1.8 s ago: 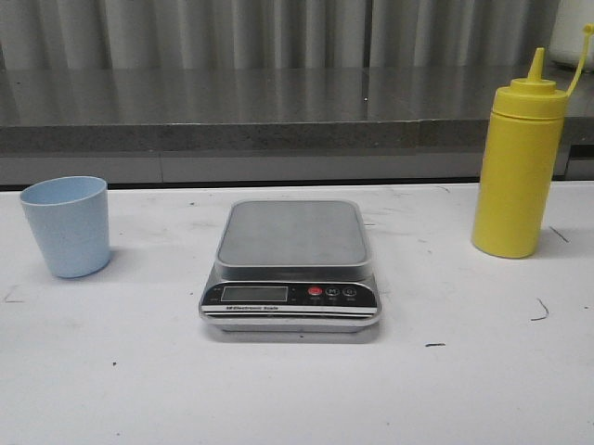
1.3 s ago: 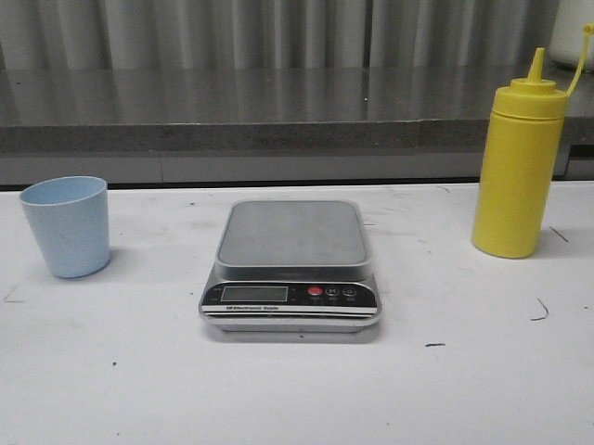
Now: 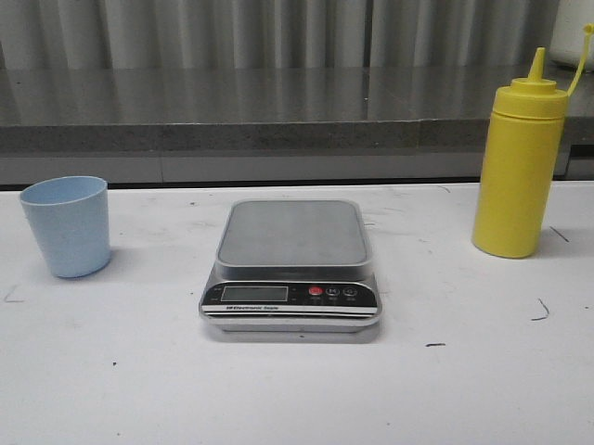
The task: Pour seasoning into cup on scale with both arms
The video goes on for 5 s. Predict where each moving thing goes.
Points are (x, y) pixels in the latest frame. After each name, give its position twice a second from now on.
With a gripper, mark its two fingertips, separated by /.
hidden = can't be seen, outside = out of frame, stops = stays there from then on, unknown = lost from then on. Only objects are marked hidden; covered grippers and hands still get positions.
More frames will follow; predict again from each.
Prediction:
light blue cup: (68, 226) (68, 226) (68, 226) (68, 226) (68, 226) (75, 206) (84, 180) (94, 154) (209, 153) (263, 169) (273, 180)
robot's left gripper: outside outside outside outside outside/(17, 161) (15, 208)/(56, 209) (36, 205)/(38, 205) (59, 135)/(61, 135) (180, 133)/(182, 133) (233, 139)/(235, 140) (244, 164)/(245, 164)

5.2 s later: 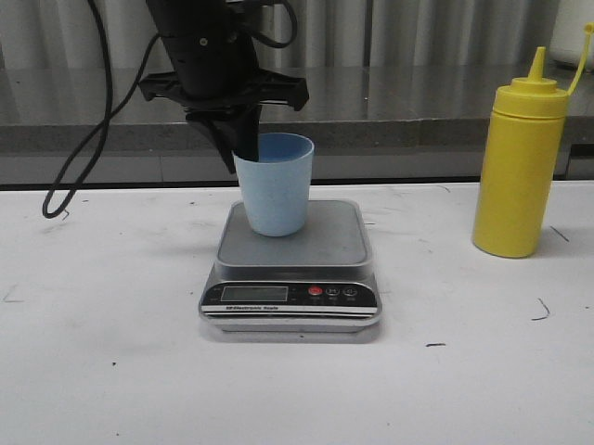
robot's left gripper: (243, 164)/(246, 165) (232, 149)/(268, 151) outside outside outside stops
robot's right gripper: outside outside outside outside outside outside outside (578, 162)/outside (535, 181)/outside (495, 175)/(557, 172) (471, 176)/(528, 174)

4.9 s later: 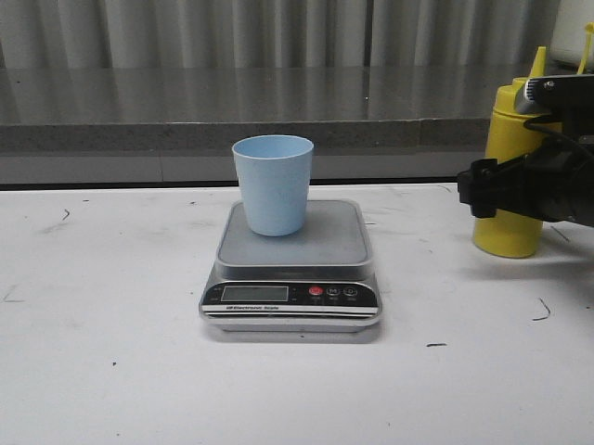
yellow squeeze bottle: (519, 166) (520, 147) (515, 84) (445, 50) (417, 48) (400, 46) (398, 43) (421, 28) (485, 80) (548, 134) (532, 157)
robot's right gripper: (476, 178)/(534, 175) (475, 181)/(520, 179) (498, 107)/(544, 87) (444, 97)/(450, 50) (434, 71)/(412, 25) (423, 60)/(397, 16) (422, 59)/(396, 15) (431, 68)/(448, 18) (499, 85)/(543, 56) (506, 167)/(549, 158) (486, 181)/(527, 172)

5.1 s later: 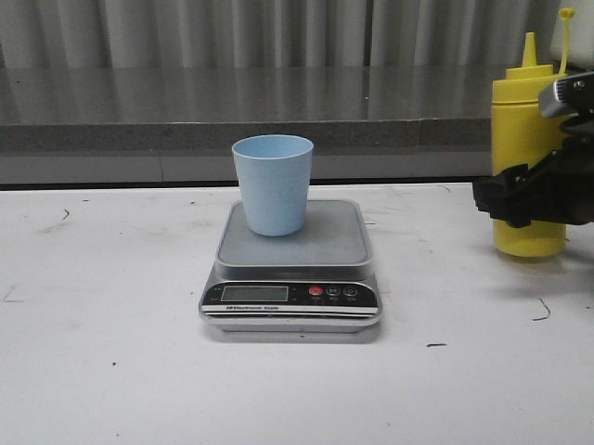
robot's right gripper: (487, 183)/(528, 175) (481, 182)/(530, 174) (502, 204)/(559, 197) (573, 231)/outside outside outside stops

